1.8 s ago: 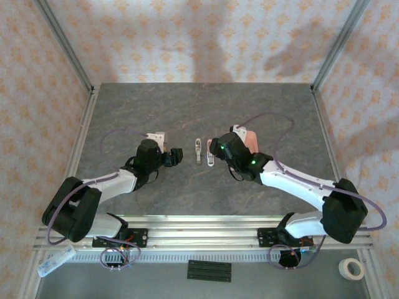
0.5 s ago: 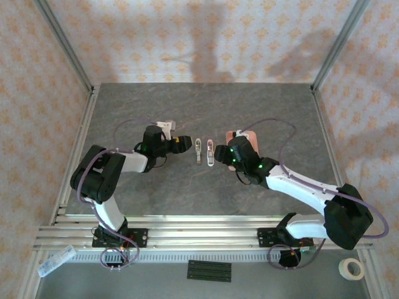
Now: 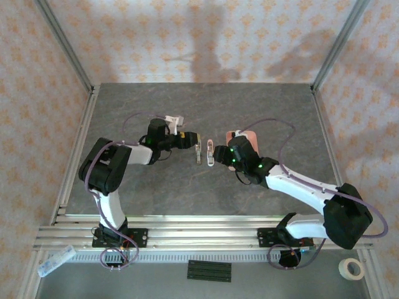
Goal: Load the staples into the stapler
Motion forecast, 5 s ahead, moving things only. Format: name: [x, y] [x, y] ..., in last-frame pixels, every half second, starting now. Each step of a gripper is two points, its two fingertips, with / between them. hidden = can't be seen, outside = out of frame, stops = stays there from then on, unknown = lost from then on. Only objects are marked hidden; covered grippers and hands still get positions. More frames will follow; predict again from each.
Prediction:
robot's left gripper: [190, 135]/[199, 136] [198, 134]/[207, 138] [201, 136]/[209, 142] [203, 138]/[210, 145] [203, 141]/[209, 147] [203, 145]/[209, 153] [198, 148]/[206, 155] [185, 150]/[197, 152] [182, 154]/[193, 153] [185, 160]/[195, 158] [189, 155]/[198, 153]
robot's right gripper: [217, 150]/[229, 152] [215, 152]/[227, 154] [215, 153]/[227, 155] [215, 153]/[228, 155] [215, 152]/[227, 154] [215, 152]/[227, 154] [214, 152]/[227, 154] [212, 154]/[224, 156] [205, 151]/[216, 153] [205, 145]/[215, 149] [205, 145]/[214, 149]

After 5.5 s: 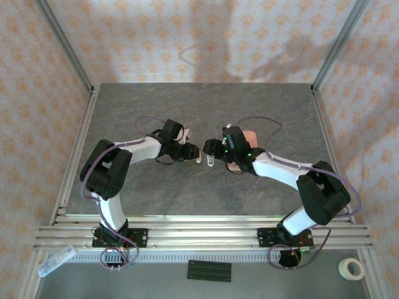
robot's left gripper: [193, 157]/[199, 156] [193, 158]/[198, 157] [190, 152]/[199, 151] [193, 136]/[204, 137] [201, 129]/[212, 132] [211, 136]/[220, 139] [216, 141]/[223, 145] [215, 144]/[222, 149] [212, 146]/[219, 152] [210, 149]/[218, 155] [207, 150]/[215, 156]
robot's right gripper: [205, 147]/[215, 150] [206, 147]/[215, 150] [207, 145]/[217, 149] [214, 147]/[224, 151] [220, 149]/[229, 153] [220, 147]/[230, 151] [221, 146]/[230, 151] [221, 146]/[230, 151] [219, 149]/[228, 153] stops

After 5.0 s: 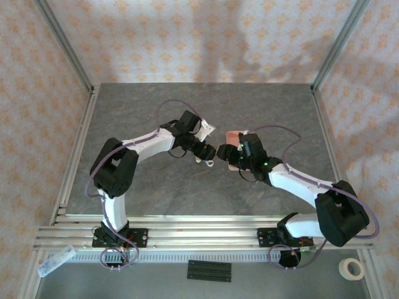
robot's left gripper: [207, 150]/[215, 156] [189, 143]/[200, 146] [179, 148]/[191, 149] [179, 148]/[191, 149] [179, 147]/[191, 148] [179, 148]/[191, 149] [178, 148]/[190, 149] [176, 144]/[188, 146] [174, 143]/[187, 144] [156, 140]/[174, 142] [120, 144]/[145, 142]
robot's right gripper: [219, 151]/[228, 155] [217, 151]/[226, 155] [213, 150]/[222, 154] [212, 152]/[218, 156] [211, 156]/[216, 158] [212, 160]/[214, 161] [212, 160]/[215, 161] [211, 157]/[216, 159] [210, 153]/[217, 155] [216, 143]/[226, 145] [239, 128]/[262, 131]

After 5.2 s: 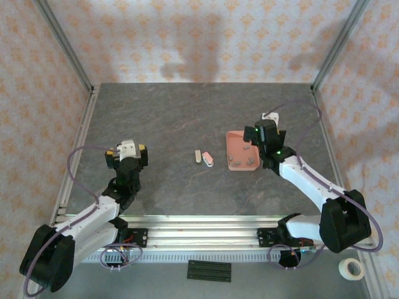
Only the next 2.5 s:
robot's left gripper: [113, 149]/[138, 146] [118, 148]/[141, 147] [113, 143]/[137, 141] [120, 142]/[143, 141] [113, 139]/[135, 134] [114, 139]/[136, 134]
robot's right gripper: [252, 128]/[275, 131] [264, 137]/[286, 140] [269, 139]/[290, 143] stops

